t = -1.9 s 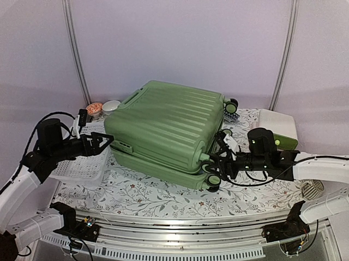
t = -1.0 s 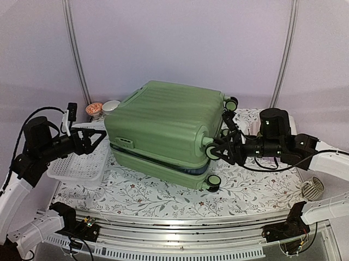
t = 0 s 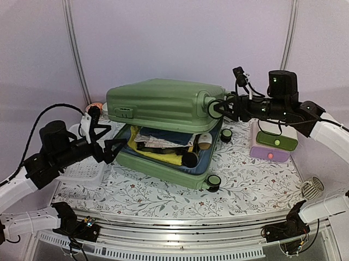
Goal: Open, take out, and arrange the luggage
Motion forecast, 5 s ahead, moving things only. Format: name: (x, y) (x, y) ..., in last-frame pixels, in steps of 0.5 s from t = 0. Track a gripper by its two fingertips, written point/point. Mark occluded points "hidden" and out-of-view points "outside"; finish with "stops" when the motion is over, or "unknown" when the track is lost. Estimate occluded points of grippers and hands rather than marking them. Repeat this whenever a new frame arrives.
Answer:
green hard-shell suitcase: (168, 131) (169, 129) (169, 127) (170, 125) stops
robot's left gripper: (111, 128)/(127, 141) (114, 115)/(134, 131) (122, 96)/(143, 111) (131, 79)/(152, 95) (134, 79)/(154, 96) stops
robot's right gripper: (216, 106)/(222, 105) (220, 97)/(225, 97) (226, 87)/(230, 89) (225, 77)/(229, 80) (230, 79)/(239, 80) (243, 87)/(257, 85) (245, 118)/(260, 113) (233, 128)/(250, 117) (225, 131)/(245, 115) (219, 125)/(241, 111) (209, 108)/(226, 100)

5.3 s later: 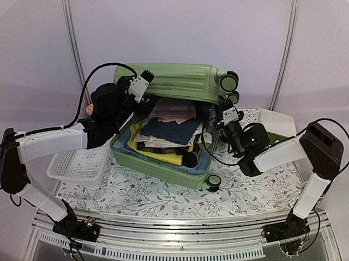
green hard-shell suitcase: (170, 124) (173, 119) (176, 114) (179, 109) (176, 108) (174, 107) (177, 106) stops
robot's left gripper: (134, 78)/(155, 93) (118, 77)/(141, 88) (118, 121)/(135, 123) (163, 163)/(173, 174) (197, 178)/(208, 188) (212, 172)/(223, 181) (212, 171)/(223, 180) (200, 150)/(214, 161) (143, 144)/(161, 150) (128, 162)/(144, 165) (136, 169)/(152, 171)
robot's right gripper: (215, 99)/(221, 97) (226, 78)/(228, 77) (235, 68)/(236, 68) (231, 61)/(232, 61) (221, 56)/(222, 56) (202, 62)/(215, 57) (210, 67)/(224, 65) (213, 83)/(229, 81) (209, 124)/(227, 120) (213, 166)/(230, 159) (213, 180)/(231, 174)

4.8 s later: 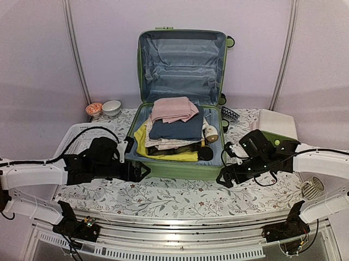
white perforated plastic basket: (83, 154) (83, 154) (83, 154) (83, 154) (83, 154) (83, 154) (83, 154) (88, 157) (101, 167) (105, 176) (105, 177)
robot's left gripper: (134, 168)/(150, 170) (138, 172)/(154, 174) (145, 172)/(161, 173) (148, 170)/(163, 170) (147, 170)/(162, 170) (120, 150)/(138, 152) (88, 156)/(107, 152) (105, 171)/(120, 164) (130, 182)/(141, 178) (131, 166)/(148, 161) (127, 140)/(144, 143)
robot's right gripper: (217, 182)/(234, 175) (207, 173)/(225, 169) (212, 166)/(228, 164) (213, 163)/(229, 161) (213, 162)/(229, 160) (222, 151)/(238, 151) (227, 144)/(243, 144) (230, 145)/(244, 145) (229, 149)/(243, 149) (230, 147)/(245, 148) (229, 130)/(242, 134)

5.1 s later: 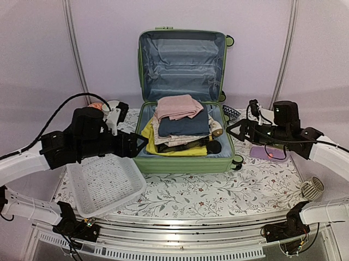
white perforated plastic basket: (105, 177) (105, 177) (105, 177) (105, 177) (105, 177) (105, 177) (105, 177) (105, 176) (102, 170) (101, 161) (101, 160)
robot's left gripper: (131, 137)/(148, 141) (160, 102)/(175, 109) (179, 102)/(193, 112) (184, 103)/(195, 113) (173, 111)/(185, 122) (149, 108)/(162, 115) (115, 135)/(130, 135) (106, 155)/(113, 151) (117, 148)/(121, 145) (114, 133)/(121, 128) (111, 113)/(121, 109)
robot's right gripper: (227, 130)/(240, 134) (225, 121)/(240, 125) (228, 119)/(244, 121) (228, 119)/(244, 121) (219, 121)/(233, 124) (200, 110)/(208, 117) (193, 111)/(200, 121) (190, 110)/(198, 121) (192, 112)/(200, 122) (194, 108)/(203, 119) (189, 107)/(196, 117)

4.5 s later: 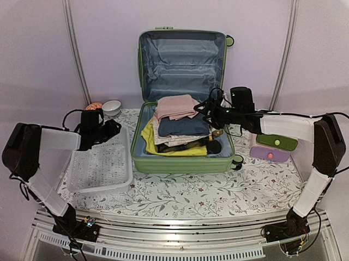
pink towel: (178, 107) (178, 107) (178, 107) (177, 107) (178, 108) (182, 118) (186, 129) (190, 136) (190, 136) (190, 136) (192, 130)
robot's left gripper: (113, 131)/(121, 126) (111, 113)/(121, 109) (107, 112)/(118, 109) (105, 112)/(115, 109) (105, 112)/(116, 110) (123, 116)/(133, 116) (144, 118)/(152, 122) (154, 124)/(163, 130) stops
robot's right gripper: (194, 108)/(203, 119) (189, 107)/(196, 117) (186, 107)/(192, 119) (187, 106)/(189, 112) (188, 115)/(188, 116) (201, 127)/(202, 128) (206, 134)/(206, 134) (211, 147)/(220, 153) (204, 126)/(212, 126) (200, 122)/(206, 121) (199, 118)/(199, 118)

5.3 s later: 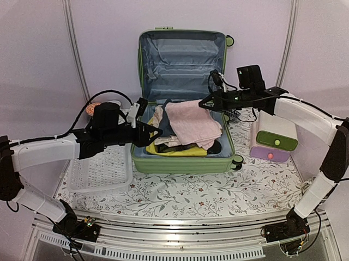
pink towel: (193, 123) (193, 123) (193, 124) (196, 121) (201, 127) (198, 137) (194, 141) (192, 142) (186, 142) (175, 142) (170, 141)
robot's left gripper: (155, 129)/(162, 132) (160, 126)/(166, 129) (163, 122)/(169, 124) (149, 111)/(156, 115) (170, 134)/(181, 144) (180, 144)/(197, 157) (186, 142)/(208, 152) (190, 146)/(208, 153) (178, 140)/(179, 141) (152, 120)/(153, 120) (149, 117)/(150, 117)
robot's right gripper: (200, 105)/(200, 105) (201, 103)/(201, 103) (200, 104)/(200, 104) (203, 96)/(203, 96) (208, 108)/(208, 109) (198, 115)/(198, 116) (191, 119)/(191, 120) (188, 119)/(188, 120) (195, 114)/(197, 117) (201, 122)/(208, 125) (200, 154)/(207, 147)

